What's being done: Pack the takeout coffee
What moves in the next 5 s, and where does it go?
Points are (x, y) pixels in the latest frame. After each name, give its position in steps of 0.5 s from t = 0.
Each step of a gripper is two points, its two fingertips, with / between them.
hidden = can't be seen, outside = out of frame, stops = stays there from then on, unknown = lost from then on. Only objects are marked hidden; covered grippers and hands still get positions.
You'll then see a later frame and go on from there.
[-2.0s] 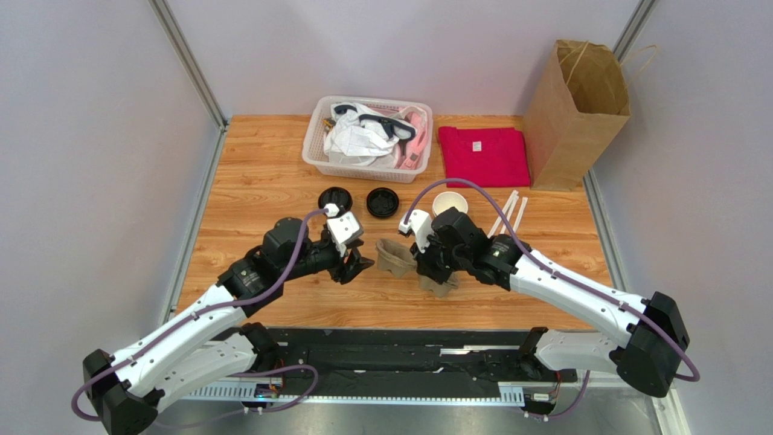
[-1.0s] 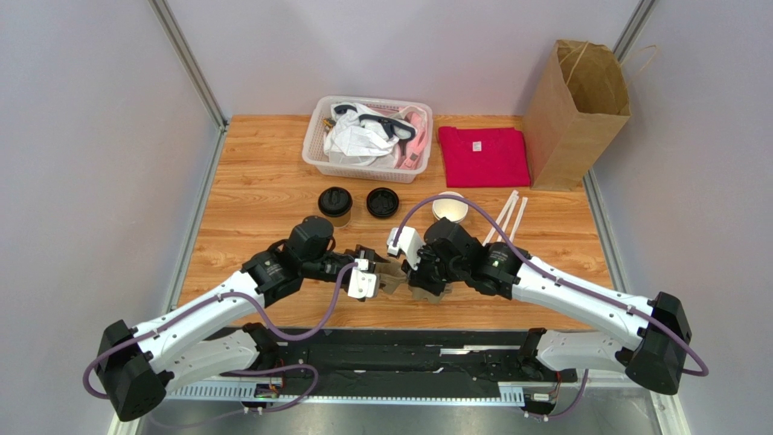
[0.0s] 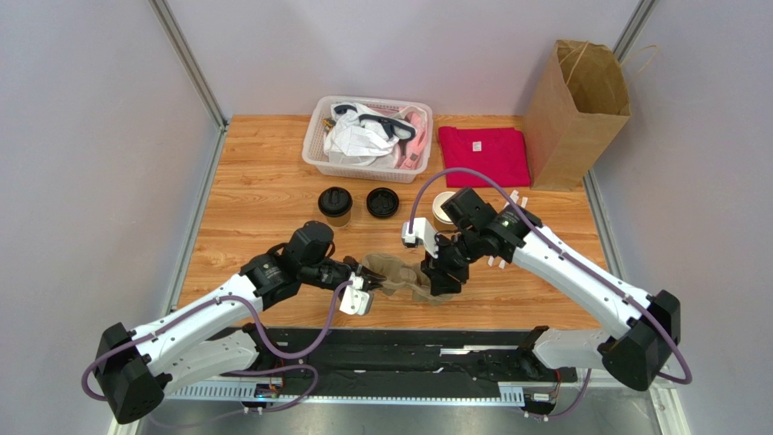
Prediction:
cardboard cup carrier: (406, 278) (406, 279) (406, 279) (406, 279) (404, 294) (402, 280) (397, 276) (397, 280) (402, 276) (401, 268) (412, 247)
cardboard cup carrier: (406, 279) (406, 280) (406, 280) (406, 280) (404, 295) (402, 281) (397, 277) (396, 282) (398, 280) (370, 274) (314, 247)
robot's left gripper: (385, 284)/(385, 284) (385, 285)/(385, 285) (384, 286)/(384, 286) (383, 287)/(383, 287) (381, 266)/(380, 279) (377, 259)/(380, 292) (405, 281)/(397, 304) (410, 290)/(406, 298) (408, 297)/(408, 297) (386, 302)/(386, 302) (327, 258)/(327, 258)
robot's right gripper: (432, 295)/(433, 280) (430, 303)/(429, 294) (426, 301)/(425, 293) (423, 298)/(423, 293) (420, 292)/(420, 291) (412, 278)/(412, 278) (409, 277)/(409, 277) (408, 280)/(408, 280) (407, 281)/(408, 280) (413, 255)/(413, 255) (425, 247)/(425, 247)

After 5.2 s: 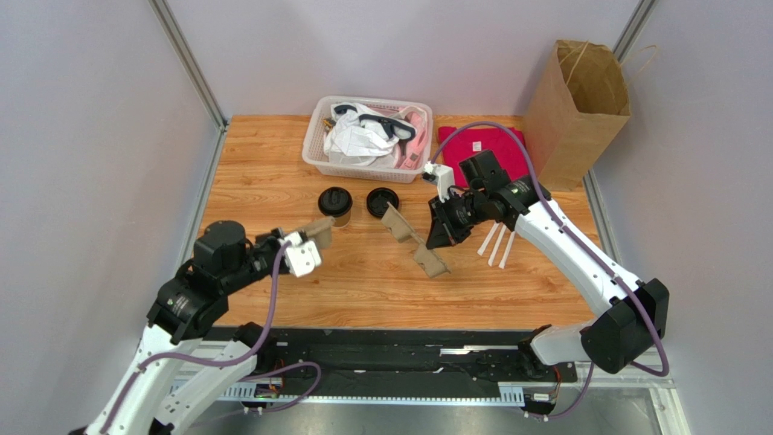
cardboard cup carrier: (415, 240) (418, 240) (421, 242) (422, 242) (421, 254) (408, 279) (402, 288) (387, 268) (291, 205) (264, 229) (271, 232)
cardboard cup carrier: (297, 239) hidden hidden (248, 176) stops
robot's left gripper: (307, 235)/(307, 235) (252, 153)/(252, 153) (251, 147)/(251, 147) (256, 160)/(272, 173) (284, 136)/(303, 166) (357, 251)/(350, 288) (373, 272)/(366, 293) (363, 290)/(363, 290) (283, 240)/(283, 240) (274, 250)/(274, 250) (269, 249)/(288, 266)
robot's right gripper: (428, 246)/(428, 246) (430, 246)/(430, 246) (433, 247)/(433, 247) (434, 247)/(434, 247) (435, 261)/(435, 261) (426, 284)/(426, 284) (423, 293)/(423, 293) (421, 288)/(423, 267) (435, 240)/(454, 213) (481, 170)/(515, 155) (568, 102)/(613, 94)

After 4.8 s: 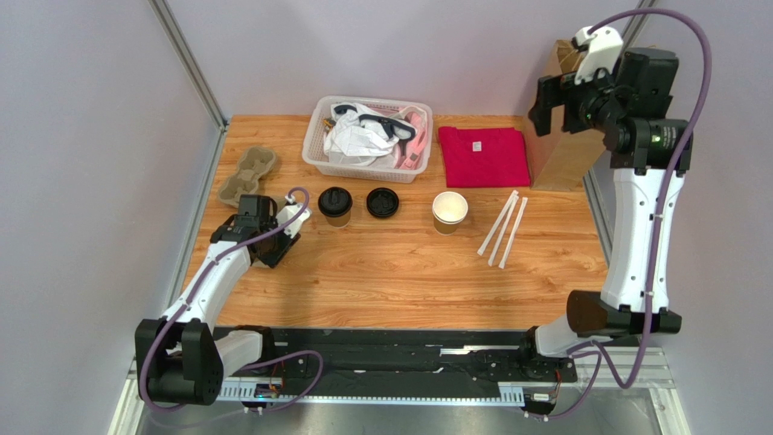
brown paper bag: (574, 116) (574, 116) (574, 116) (576, 111) (588, 63) (487, 136) (438, 208) (406, 261) (373, 239) (383, 235) (385, 236)
robot's left gripper: (272, 251)/(281, 259) (269, 238)/(291, 258) (265, 218)/(290, 240) (259, 206)/(286, 228) (251, 199)/(283, 220) (247, 174)/(283, 191) (252, 170)/(288, 185) (254, 177)/(290, 192) (271, 200)/(303, 209) (271, 202)/(302, 212) (283, 206)/(311, 220)
robot's right gripper: (532, 114)/(576, 102) (571, 112)/(614, 102) (570, 114)/(594, 105) (584, 108)/(584, 108) (627, 42)/(628, 42) (530, 82)/(531, 82) (460, 181)/(460, 180) (433, 249)/(433, 249) (418, 269)/(418, 251) (427, 235)/(439, 194) (417, 183)/(430, 148)

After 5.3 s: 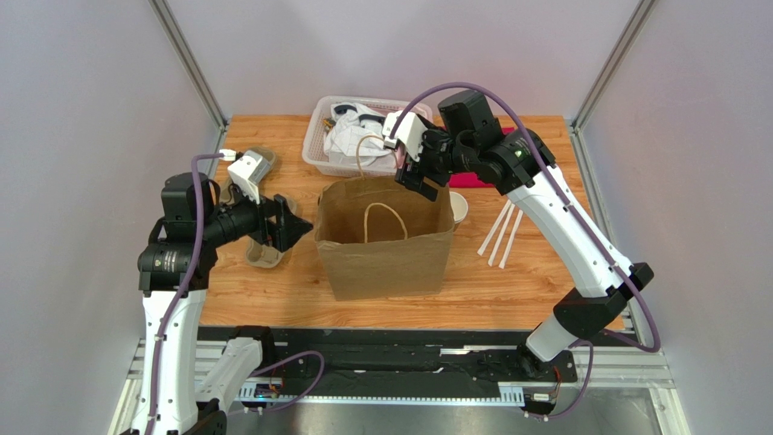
cardboard cup carrier: (271, 232) (271, 232) (271, 232) (271, 232) (271, 232) (271, 232) (271, 232) (271, 232) (272, 233) (276, 232) (286, 190)
brown paper bag: (385, 237) (385, 237) (385, 237) (392, 237) (405, 246) (420, 268) (438, 257) (431, 257) (429, 257) (427, 256) (424, 253)
robot's left gripper: (284, 207)/(311, 223) (273, 180)/(304, 199) (266, 181)/(299, 197) (260, 196)/(295, 205) (250, 198)/(279, 213) (258, 180)/(272, 205) (272, 184)/(274, 205) (275, 186)/(276, 207) (278, 194)/(277, 208) (278, 208)/(278, 208) (250, 145)/(250, 145)
robot's right gripper: (409, 185)/(419, 152) (448, 193)/(480, 174) (442, 212)/(470, 209) (457, 213)/(458, 213) (466, 210)/(466, 210) (451, 207)/(451, 206) (440, 186)/(440, 186) (438, 184)/(438, 184) (434, 189)/(434, 188) stops

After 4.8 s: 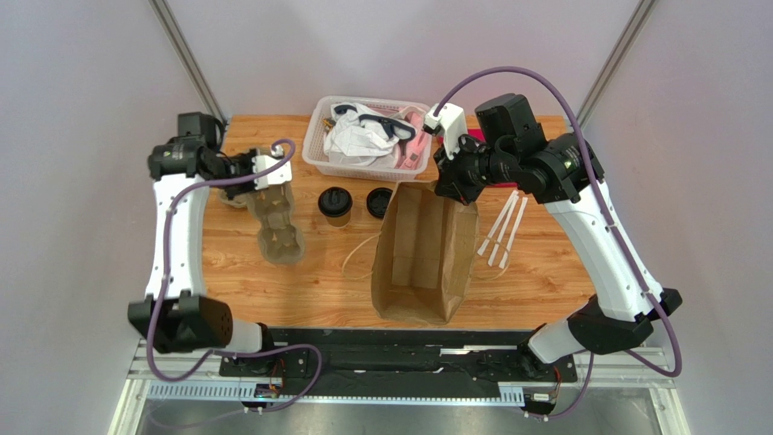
cardboard cup carrier: (277, 222) (311, 163) (355, 180) (406, 214) (419, 240) (426, 247) (414, 283) (407, 299) stops
brown paper bag: (424, 253) (424, 251) (423, 249) (423, 254) (421, 271) (412, 279) (412, 281) stops
robot's left gripper: (262, 183)/(262, 183) (238, 122)/(238, 122) (334, 129)/(334, 129) (389, 178)/(389, 178) (410, 210)/(410, 210) (422, 211)/(422, 211) (413, 251)/(413, 251) (411, 258)/(411, 258) (410, 262)/(410, 262) (411, 263)/(411, 263) (413, 257)/(410, 269)
robot's right gripper: (438, 191)/(438, 191) (438, 190)/(438, 190) (438, 188)/(439, 187) (430, 192)/(430, 192) (431, 202)/(431, 202) (436, 208)/(436, 208) (434, 209)/(434, 209) (430, 216)/(430, 216) (427, 222)/(427, 222) stops

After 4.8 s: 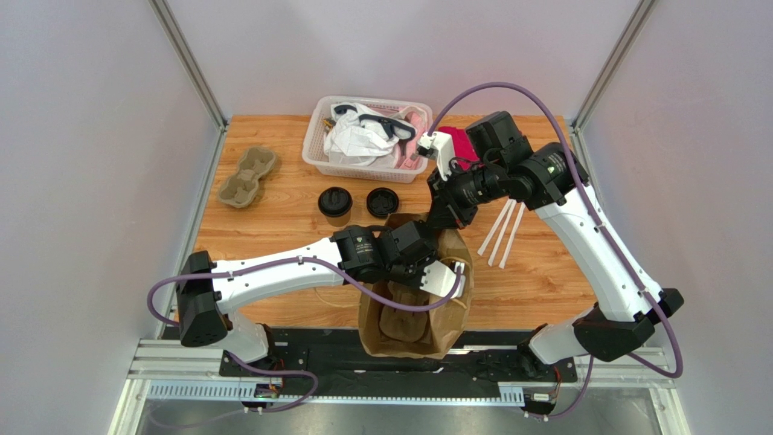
brown paper bag: (415, 286) (415, 286) (419, 283) (419, 272) (423, 266) stops
robot's left gripper: (412, 260)/(411, 265) (415, 247)/(410, 270) (420, 228)/(413, 267) (362, 150)/(380, 198) (311, 172)/(340, 191) (319, 185)/(348, 195) (323, 191)/(349, 201) stops
robot's right gripper: (427, 226)/(427, 226) (425, 225)/(425, 225) (428, 221)/(428, 221) (429, 213)/(429, 213) (436, 206)/(436, 206) stops

